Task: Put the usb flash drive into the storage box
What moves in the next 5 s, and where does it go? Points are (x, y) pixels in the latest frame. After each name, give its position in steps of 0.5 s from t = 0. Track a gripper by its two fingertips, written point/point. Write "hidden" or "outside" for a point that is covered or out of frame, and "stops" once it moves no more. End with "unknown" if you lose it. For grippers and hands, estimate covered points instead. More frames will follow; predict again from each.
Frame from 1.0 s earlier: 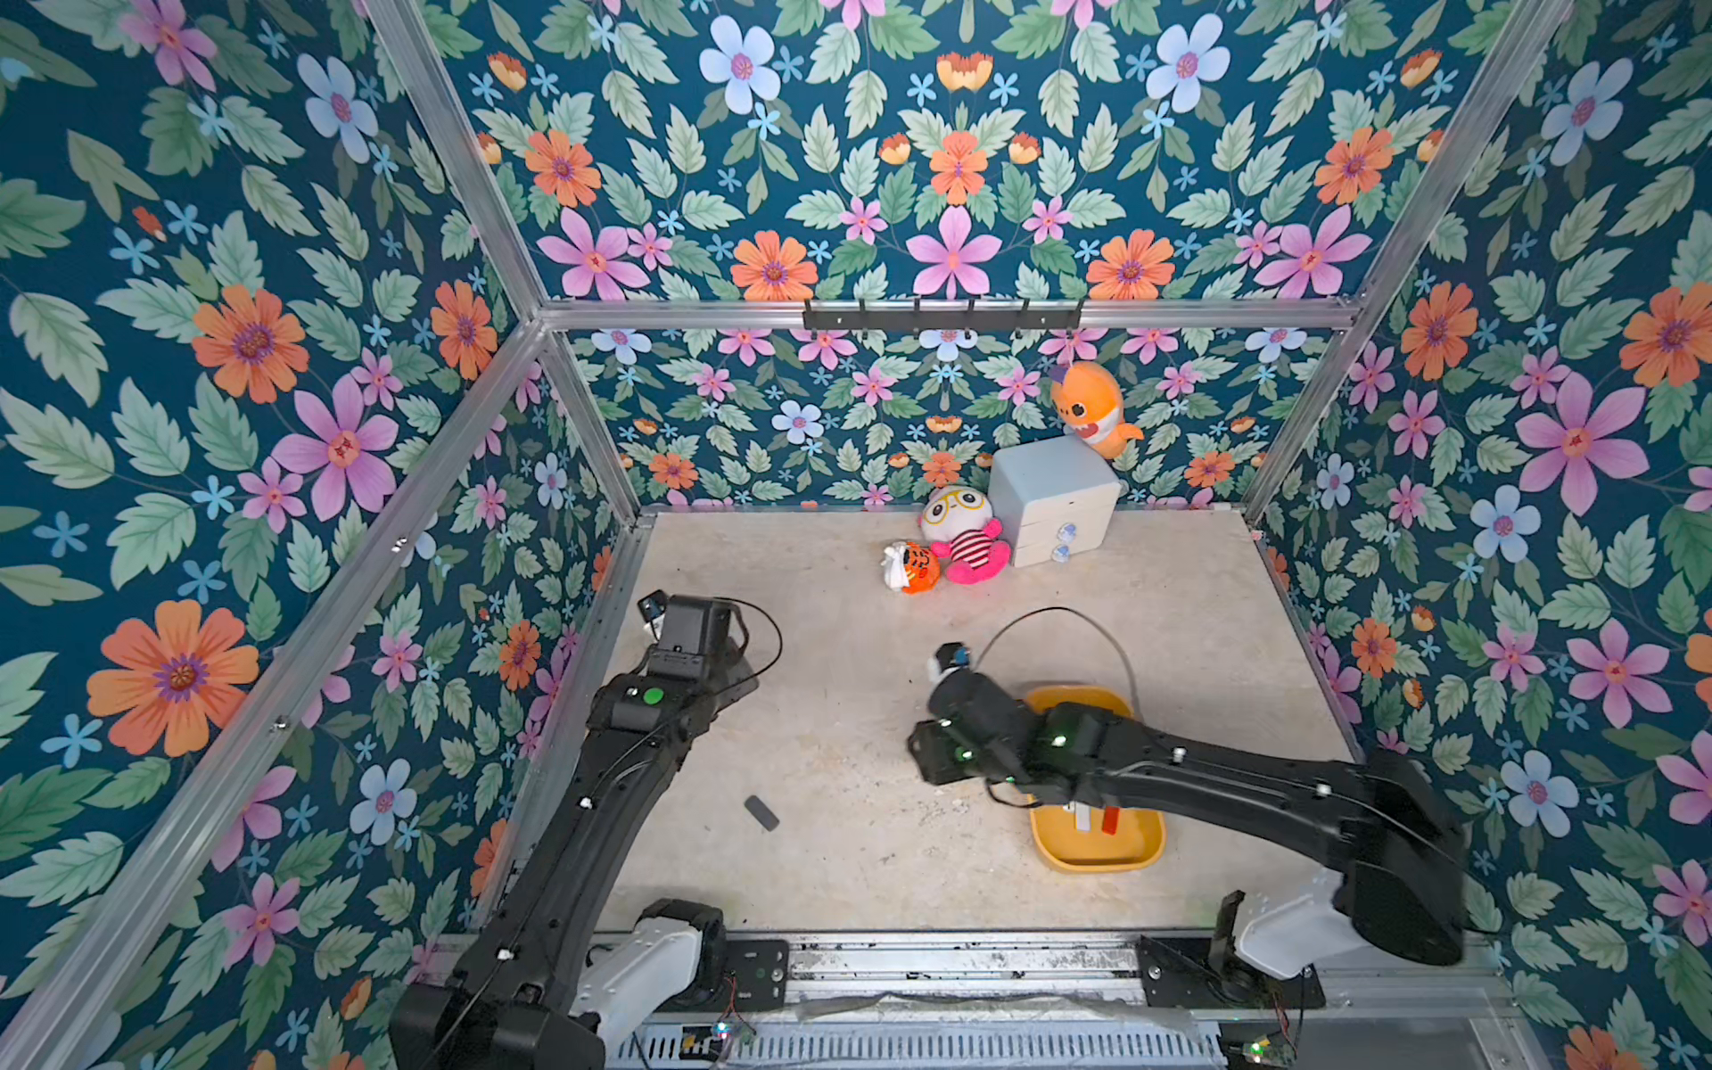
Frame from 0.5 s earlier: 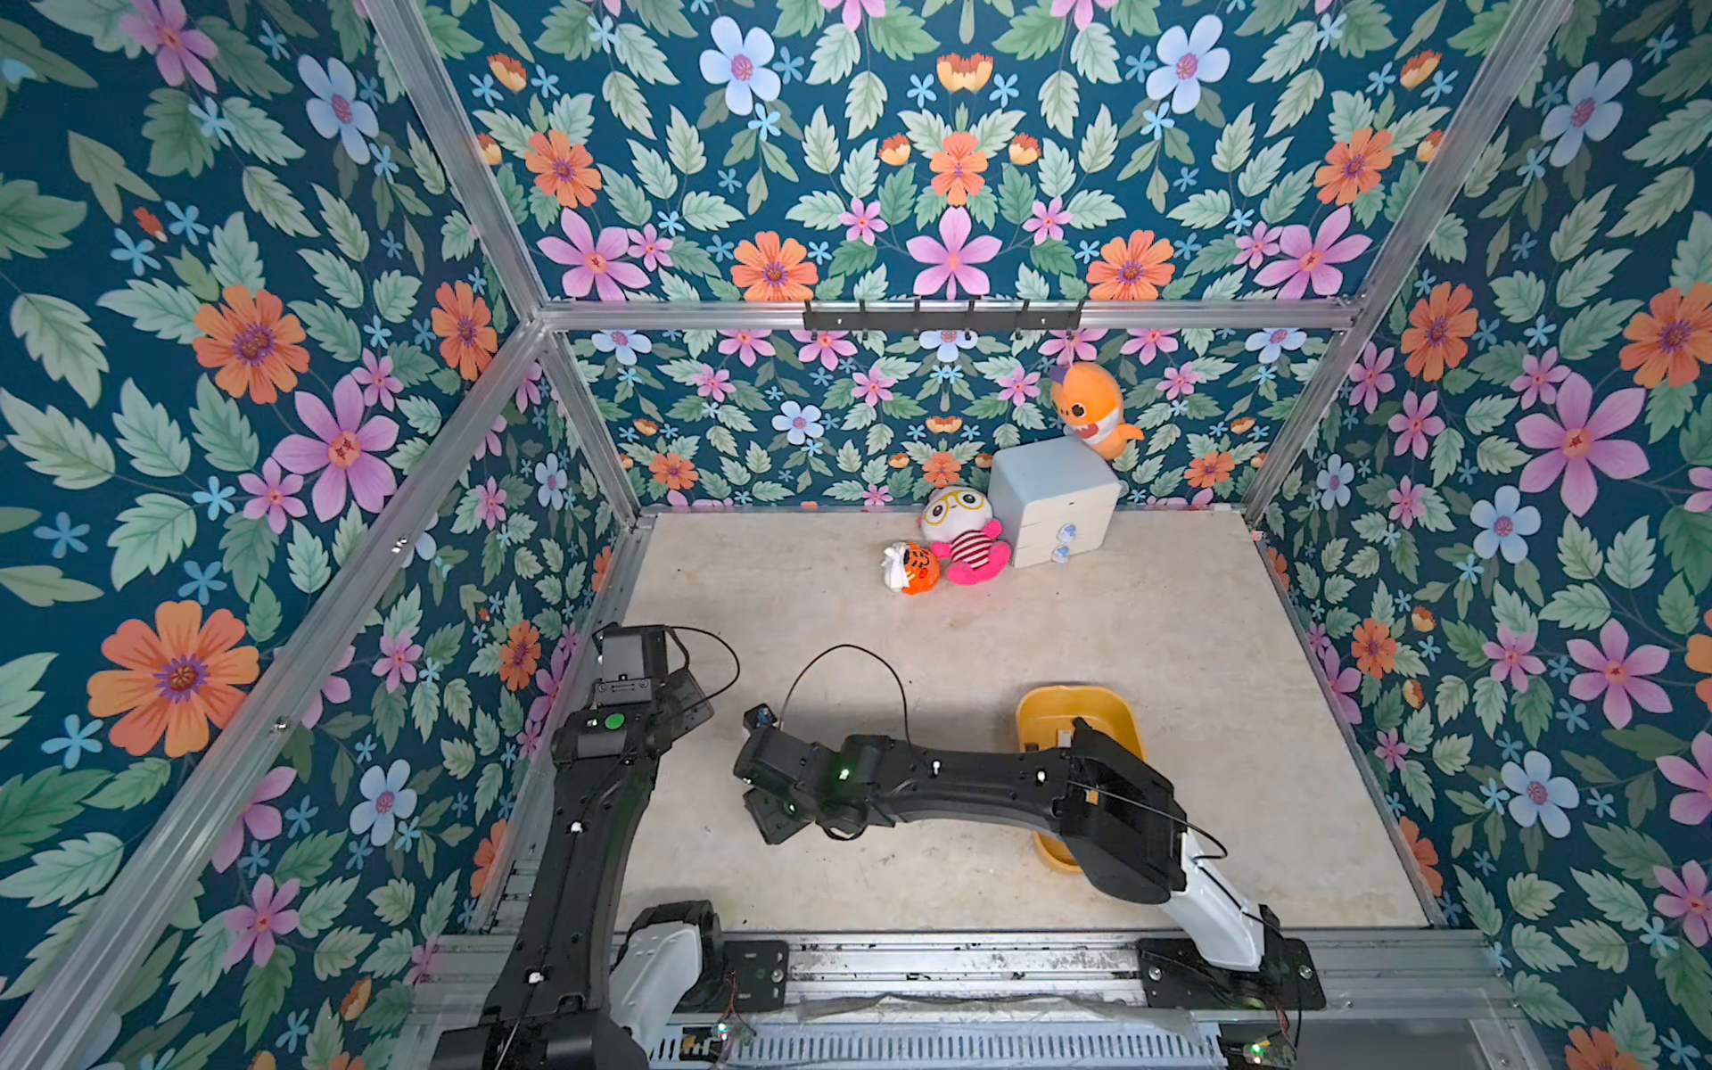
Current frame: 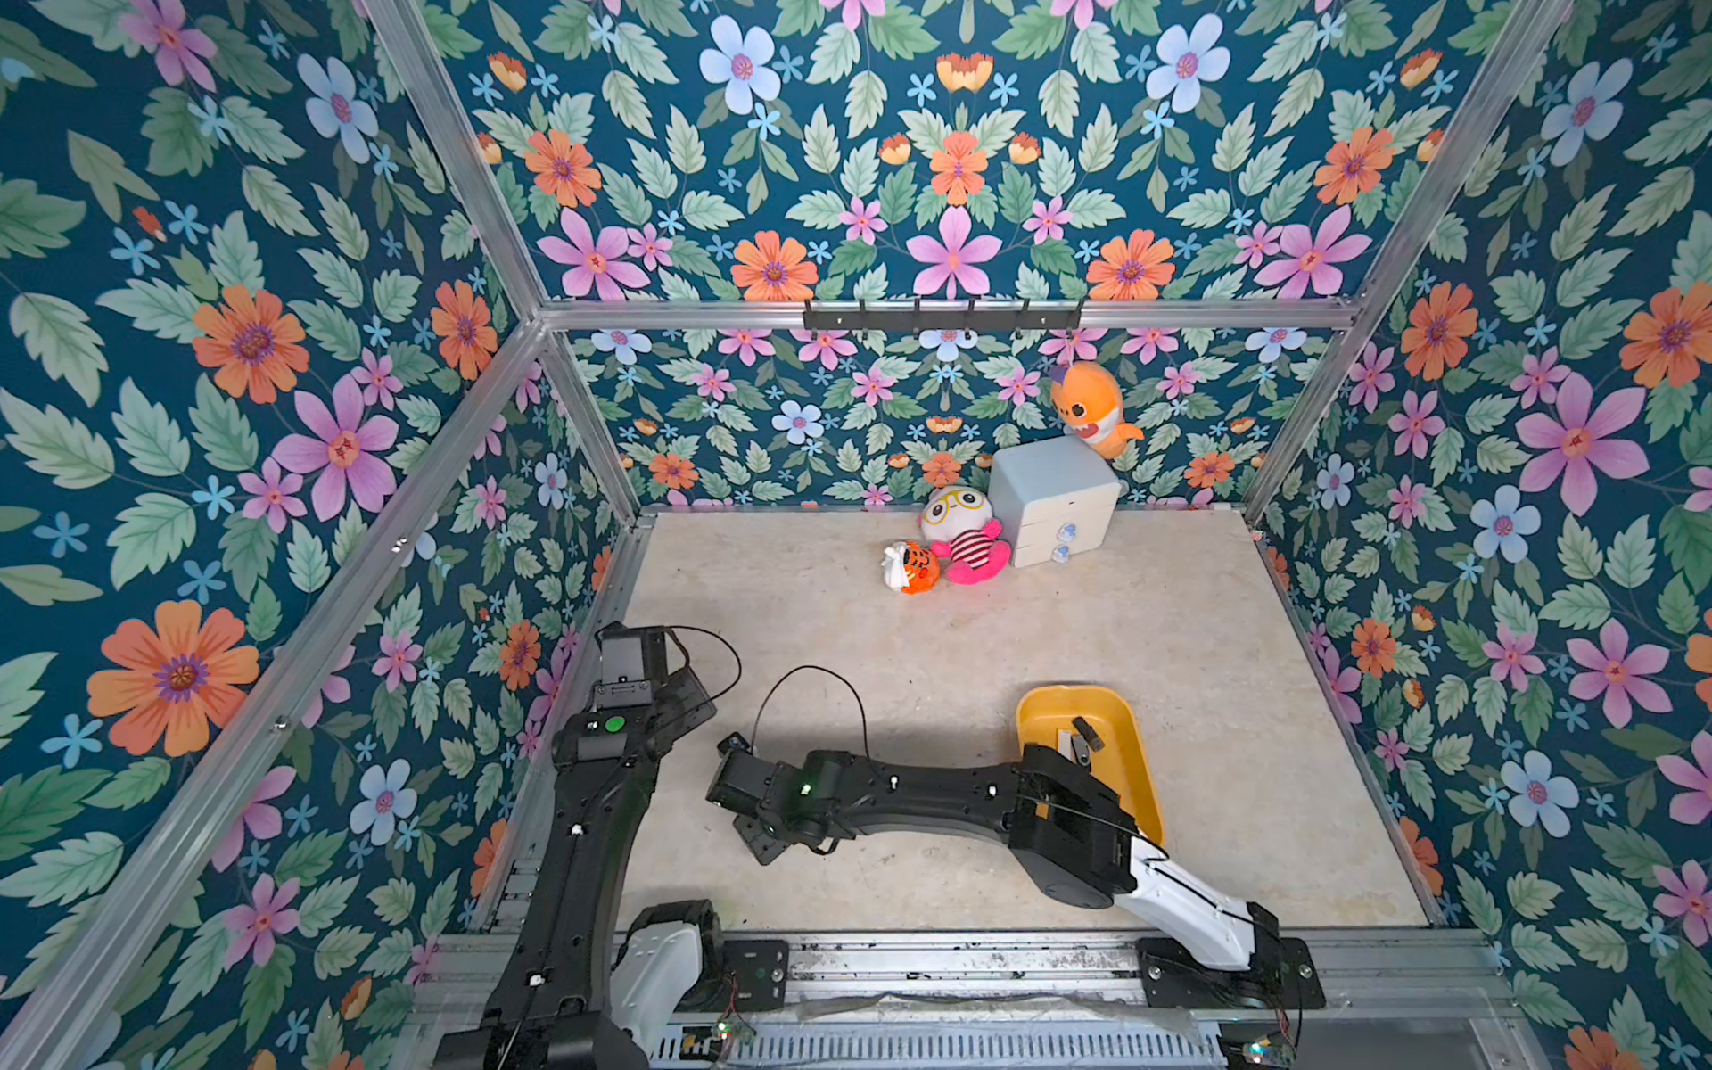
left gripper: (658, 693)/(701, 685) (658, 693)/(701, 685) (658, 693)/(702, 684) (661, 690)/(706, 682) (663, 687)/(709, 679) (663, 682)/(710, 673) (670, 647)/(736, 632) stops
right gripper: (752, 832)/(765, 797) (760, 820)/(770, 801) (801, 811)/(808, 792) (1027, 752)/(1033, 733) (1064, 811)/(1071, 793) (1048, 801)/(1057, 782) (1080, 724)/(1084, 679) (1135, 714)/(1152, 667) (1166, 704)/(1195, 662) (1164, 688)/(1192, 648) (1161, 685)/(1188, 645)

